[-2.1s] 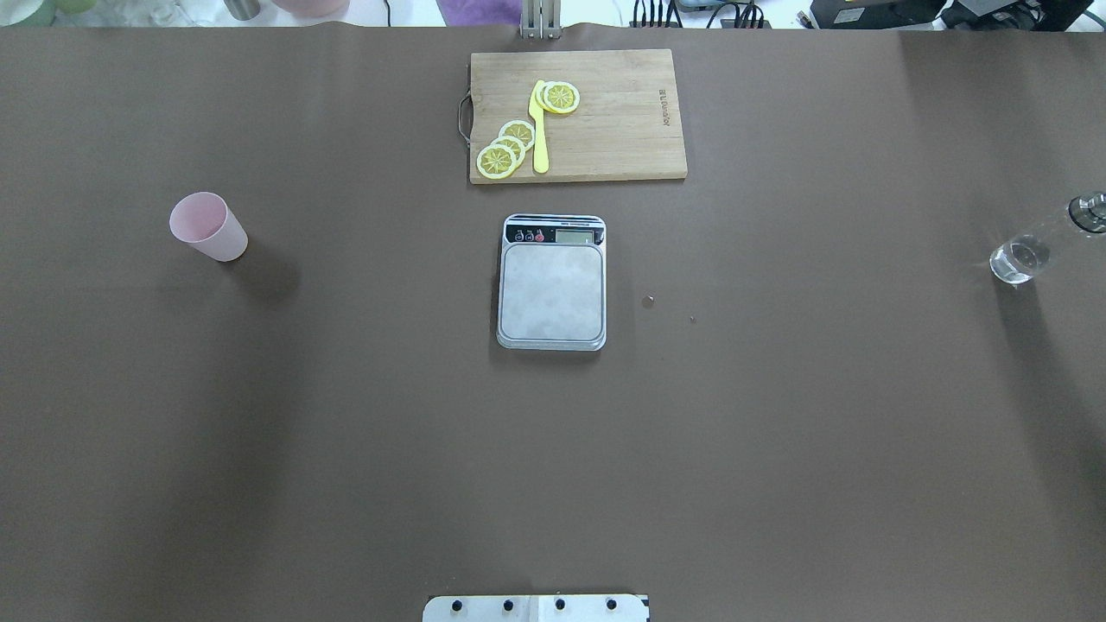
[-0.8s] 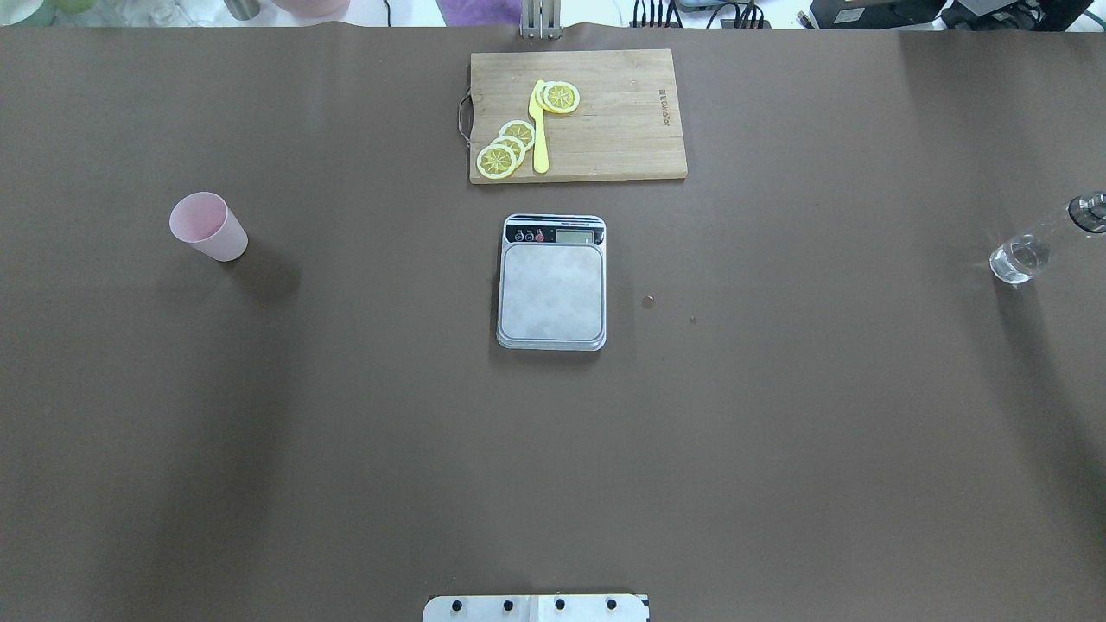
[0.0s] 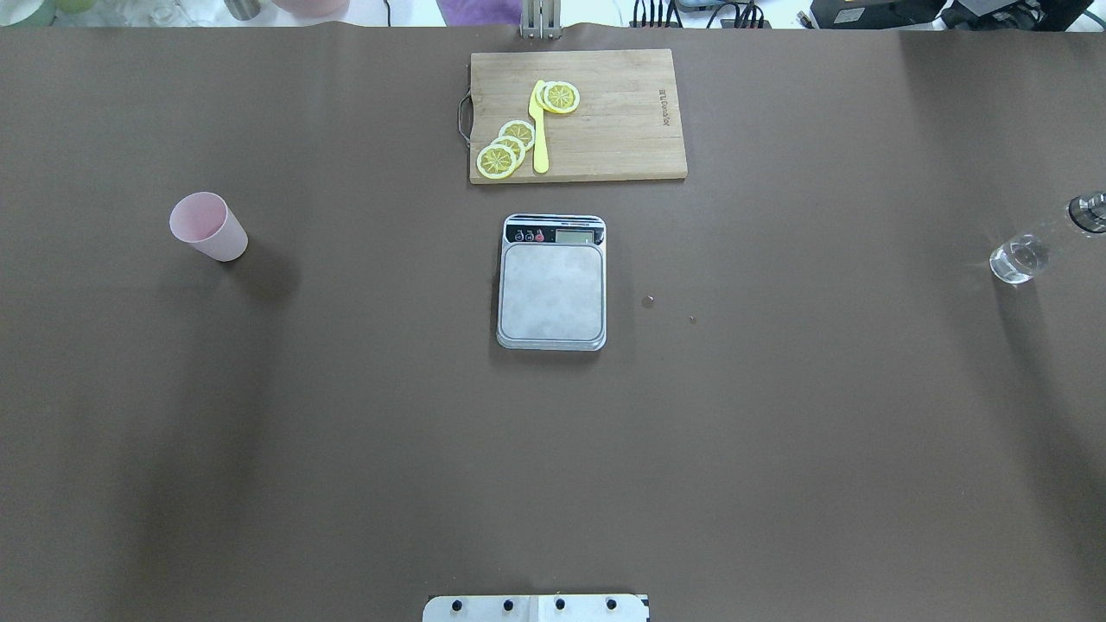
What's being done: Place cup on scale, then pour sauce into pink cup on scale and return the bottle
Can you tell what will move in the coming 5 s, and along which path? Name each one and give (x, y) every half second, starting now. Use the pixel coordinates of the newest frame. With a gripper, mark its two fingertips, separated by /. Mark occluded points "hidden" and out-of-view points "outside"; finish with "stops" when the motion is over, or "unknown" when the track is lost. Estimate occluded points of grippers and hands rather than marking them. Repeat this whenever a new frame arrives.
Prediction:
pink cup: (209, 226) (209, 226) (209, 226) (209, 226) (209, 226) (209, 226) (209, 226) (209, 226) (214, 226) (224, 222) (277, 220)
robot's left gripper: outside outside outside outside/(36, 253) (89, 253)/(138, 284) (156, 237)/(203, 266) (180, 230)/(226, 259) (193, 231)/(238, 259) (210, 230)/(243, 252) (215, 229)/(247, 250) (253, 207)/(284, 230)

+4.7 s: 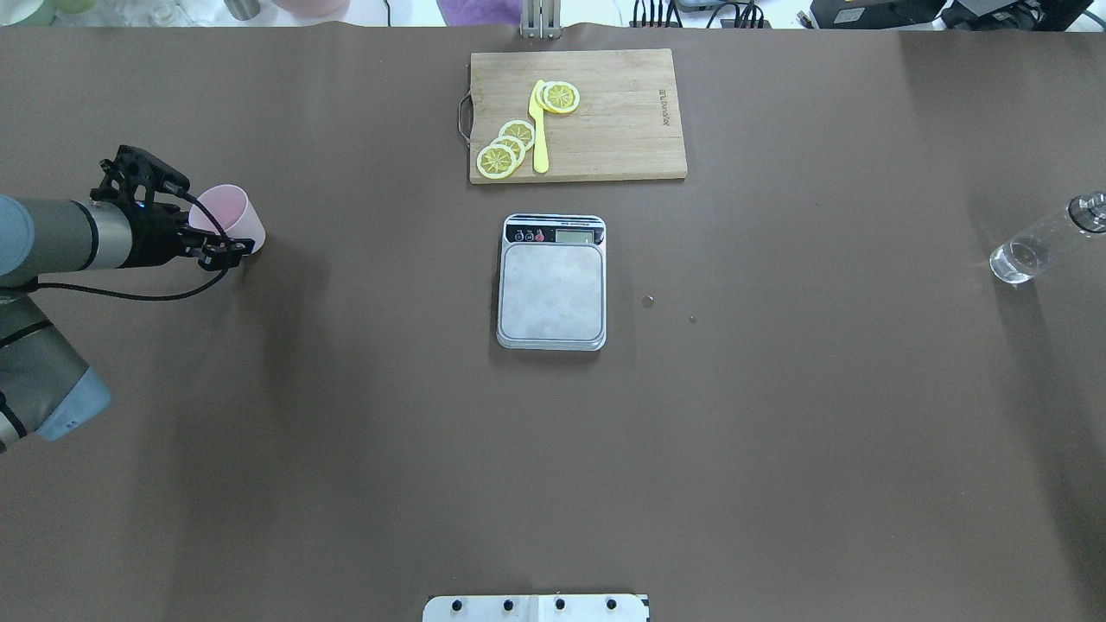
pink cup: (226, 219) (321, 220) (416, 221) (495, 230) (536, 246) (545, 261) (551, 271) stops
robot's left gripper: (224, 223)/(256, 244) (293, 202)/(323, 226) (407, 222)/(435, 248) (485, 238)/(518, 267) (514, 255)/(547, 285) (520, 264)/(552, 294) (525, 270)/(558, 300) (528, 274)/(560, 303) (528, 276)/(564, 309) (522, 267)/(567, 310) (484, 266)/(529, 311)

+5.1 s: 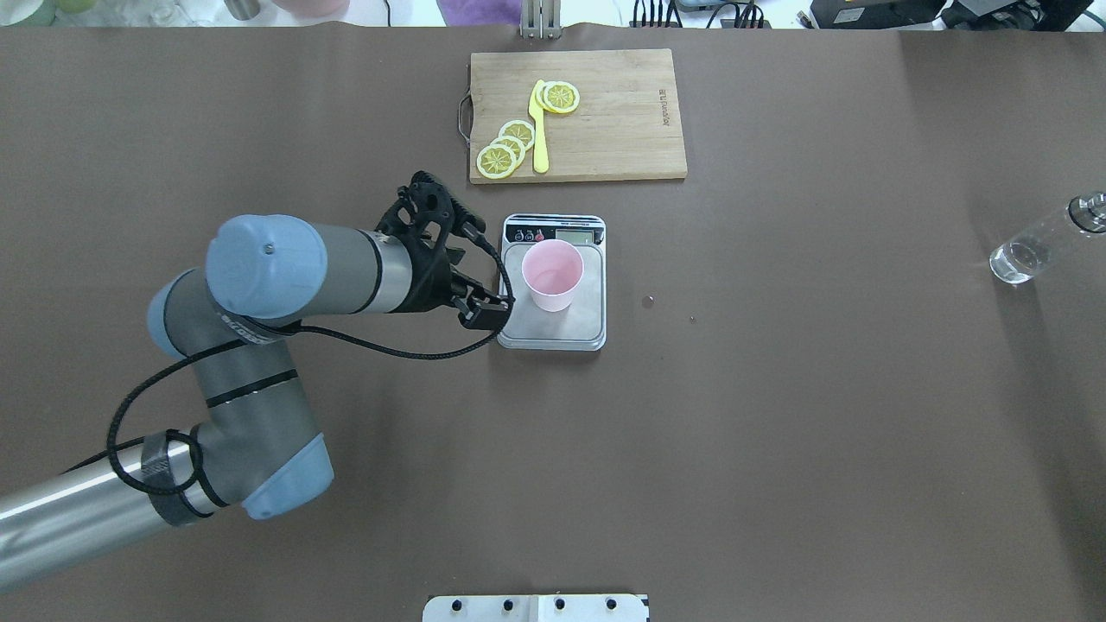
robot's left gripper: (461, 261)/(506, 306) (292, 211)/(339, 247) (21, 135)/(74, 174) outside outside outside stops
robot's right gripper: outside outside outside outside outside outside outside (1098, 309)/outside (1082, 307)/outside (1057, 295)/outside (1037, 289)/(1100, 282)

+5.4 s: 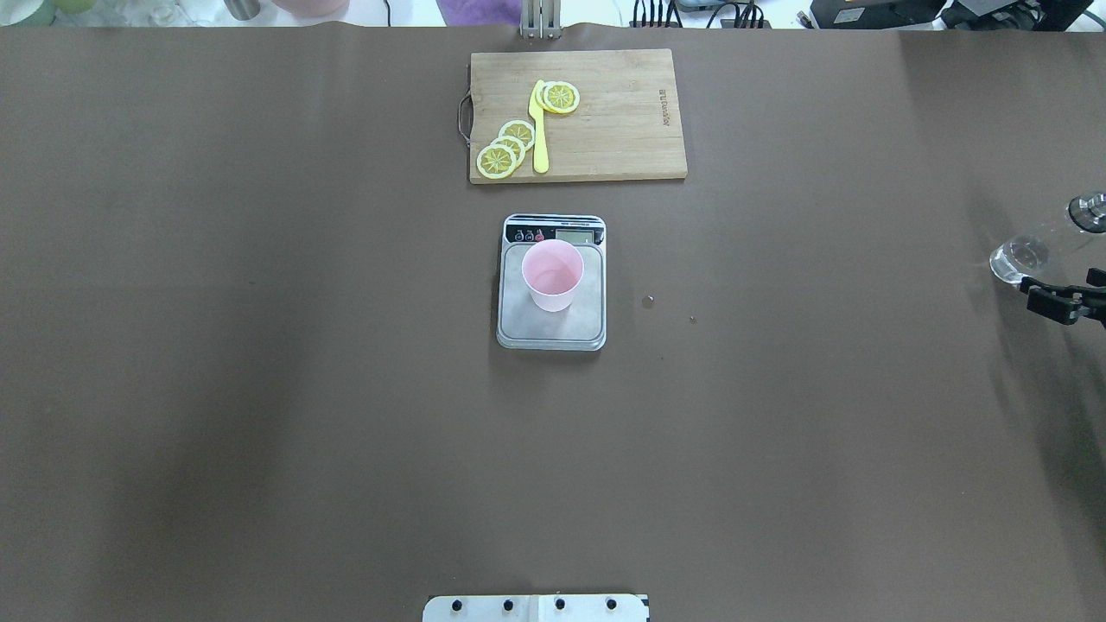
robot's right gripper: (1021, 283)/(1082, 276) (1003, 276)/(1058, 267) (1001, 273)/(1056, 263) (1001, 270)/(1056, 260) (1000, 266)/(1055, 256) (1001, 263)/(1056, 253) (1003, 262)/(1057, 252) (1009, 257)/(1048, 250) (1010, 254)/(1050, 247) (1010, 242)/(1049, 235) (1012, 241)/(1052, 234)

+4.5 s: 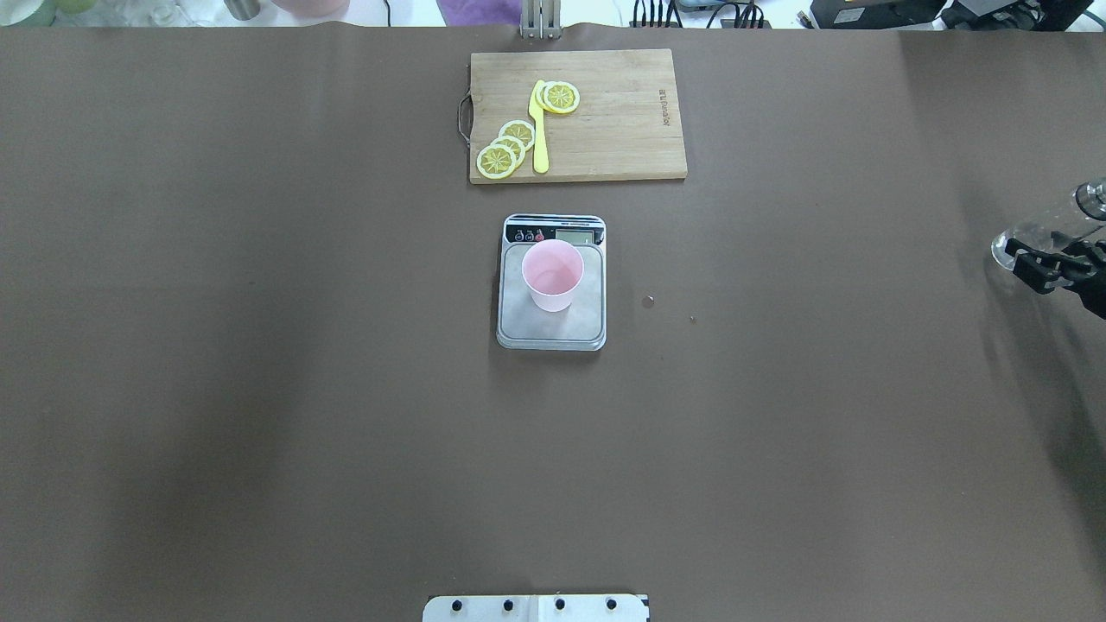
clear glass bottle with metal spout: (1052, 226) (1052, 223) (1046, 214) (1029, 193) (990, 171) (914, 183) (830, 202) (753, 222) (715, 237) (700, 246) (698, 249)
robot's right gripper: (1010, 243)/(1049, 237) (1013, 241)/(1052, 235) (1005, 234)/(1045, 226) (986, 212)/(1026, 203) (951, 194)/(994, 185) (853, 198)/(899, 186) (797, 223)/(845, 208) (741, 243)/(788, 223) (723, 263)/(765, 240) (718, 275)/(754, 246) (724, 278)/(754, 243)

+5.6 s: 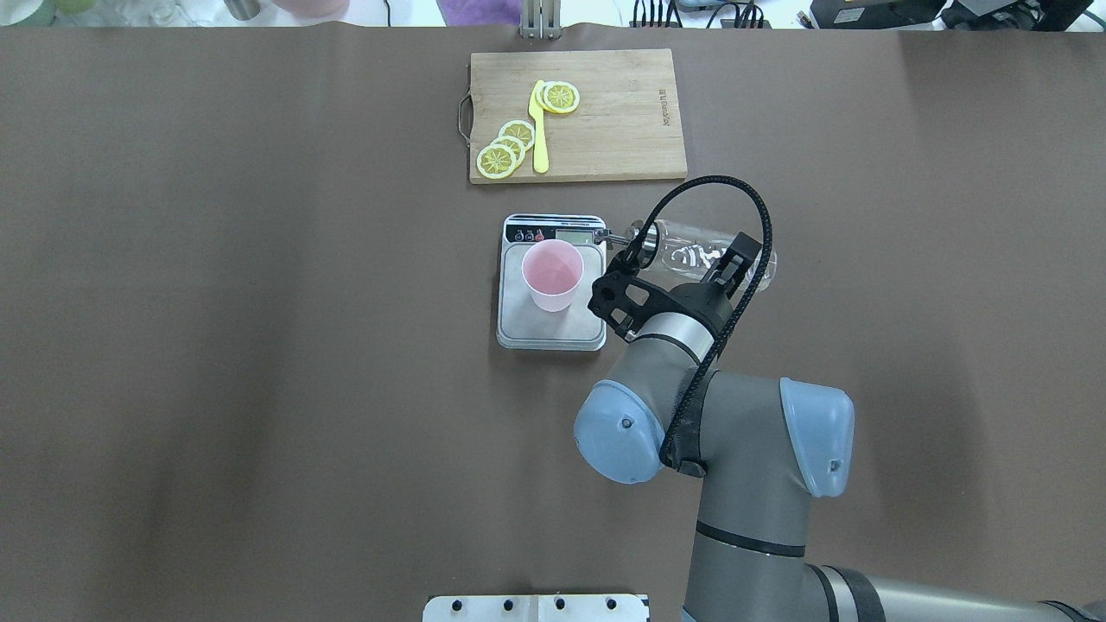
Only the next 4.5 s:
clear glass bottle with metal spout: (696, 252) (694, 252) (685, 249) (673, 241) (687, 239) (695, 238) (690, 240) (689, 246) (686, 249) (683, 252)

